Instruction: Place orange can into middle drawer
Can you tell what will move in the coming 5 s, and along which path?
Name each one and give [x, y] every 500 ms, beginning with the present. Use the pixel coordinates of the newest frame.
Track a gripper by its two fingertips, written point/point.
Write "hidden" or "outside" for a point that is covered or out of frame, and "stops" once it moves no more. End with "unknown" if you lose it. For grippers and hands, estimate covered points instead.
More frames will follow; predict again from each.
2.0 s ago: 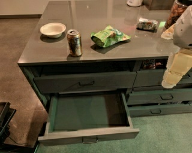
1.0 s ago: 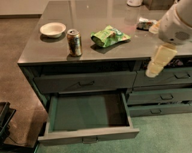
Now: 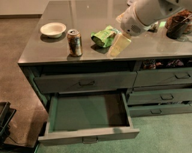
orange can: [75, 43] [75, 43] [75, 43] [75, 43] [75, 43] [75, 43] [75, 43] [74, 43] [73, 44] [73, 45] [75, 48]
robot gripper: [110, 57]/[117, 19] [103, 57]/[110, 21] [96, 56]/[104, 23] [89, 56]/[97, 24] [79, 55]/[87, 24] [73, 56]/[81, 24] [70, 57]/[77, 27] [68, 54]/[73, 32] [68, 51]/[71, 37] [69, 52]/[71, 38] [71, 55]/[73, 41]

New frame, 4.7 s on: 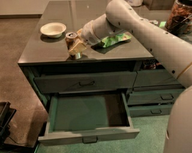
orange can: [74, 46] [76, 49] [76, 51] [75, 54] [76, 68] [77, 91] [78, 101] [79, 103] [82, 105] [81, 106] [82, 109]
robot gripper: [70, 53]/[72, 39] [72, 56]/[73, 42] [71, 59]/[73, 44] [70, 63]/[72, 47] [71, 76]/[73, 60] [72, 99]/[75, 83] [73, 109]/[75, 92] [74, 111]/[76, 95] [78, 113]/[79, 98] [78, 113]/[78, 100] [79, 116]/[80, 102]

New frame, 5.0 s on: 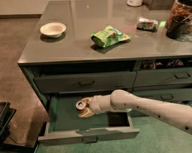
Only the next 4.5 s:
orange can: [82, 109] [83, 110] [84, 111] [84, 112] stops
robot gripper: [79, 116]/[80, 102] [80, 117]/[80, 104] [81, 117]/[81, 105] [81, 118]/[82, 107] [81, 120]/[82, 108] [81, 120]/[82, 108] [81, 119]/[83, 107] [82, 123]/[86, 102] [83, 127]/[88, 99] [84, 126]/[88, 99]

